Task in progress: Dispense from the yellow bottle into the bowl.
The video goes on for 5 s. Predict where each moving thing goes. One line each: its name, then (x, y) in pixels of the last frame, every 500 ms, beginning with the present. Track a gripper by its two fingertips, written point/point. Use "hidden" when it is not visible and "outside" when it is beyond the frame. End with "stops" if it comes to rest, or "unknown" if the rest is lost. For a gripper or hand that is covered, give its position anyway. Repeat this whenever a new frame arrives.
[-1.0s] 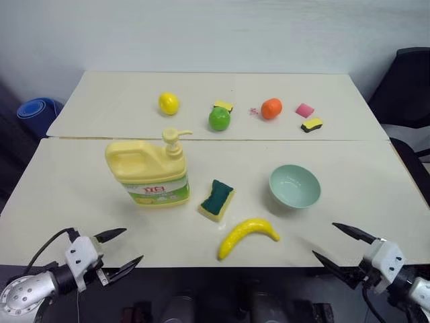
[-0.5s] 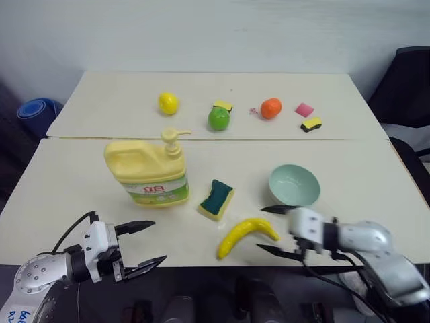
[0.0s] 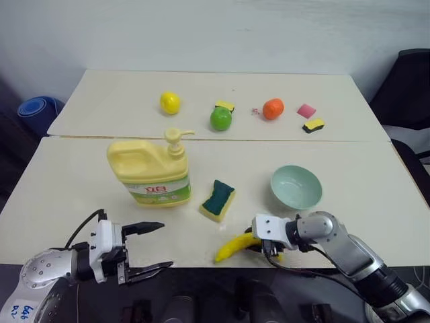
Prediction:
yellow banana: (247, 245) (303, 202) (360, 195) (369, 200) (368, 201) (368, 201) (365, 200) (359, 197) stops
green and yellow sponge: (216, 201) (216, 201) (213, 201) (213, 201) (229, 183) (250, 153) (326, 156) (357, 186) (360, 186) (361, 186) (357, 186)
light green bowl: (294, 187) (294, 187) (290, 185) (291, 185) (294, 187) (294, 187) (291, 186) (286, 184) (279, 180) (260, 170) (223, 147)
yellow pump bottle: (150, 172) (150, 172) (145, 173) (146, 174) (149, 172) (148, 173) (144, 174) (138, 176) stops
left gripper: (165, 225)/(174, 262) (173, 205)/(183, 238) (170, 206)/(181, 239) (148, 216)/(162, 245) (146, 214)/(160, 242) (154, 206)/(167, 234) (159, 201)/(171, 231) (157, 200)/(169, 229) (147, 193)/(162, 222) (137, 174)/(152, 199) (147, 130)/(153, 140)
right gripper: (245, 231)/(243, 248) (311, 190)/(300, 203) (361, 191)/(351, 199) (276, 180)/(267, 203) (243, 173)/(235, 193) (255, 158)/(249, 166) (327, 153)/(315, 167) (357, 166)/(337, 190) (298, 181)/(289, 193) (254, 185)/(251, 190) (229, 168)/(227, 174)

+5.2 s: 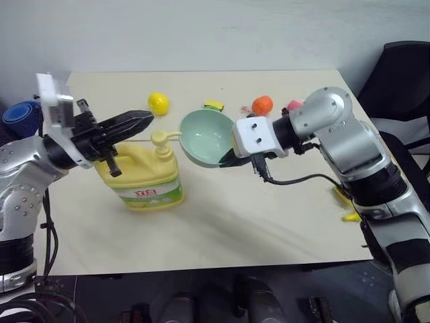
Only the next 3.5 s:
light green bowl: (208, 138) (198, 132) (194, 134) (195, 138) (196, 147) (196, 147) (222, 163) (255, 183)
left gripper: (152, 113)/(154, 117) (162, 122)/(163, 126) (164, 118)/(165, 122) (169, 118)/(170, 122) (175, 129)/(176, 132) (175, 134)/(177, 137) (161, 164)/(162, 167) (143, 199)/(144, 203)
right gripper: (220, 161)/(218, 167) (212, 153)/(212, 159) (209, 152)/(209, 158) (211, 156)/(212, 162) (212, 165)/(213, 171) (211, 166)/(212, 172) (233, 181)/(233, 186) (260, 199)/(259, 204)

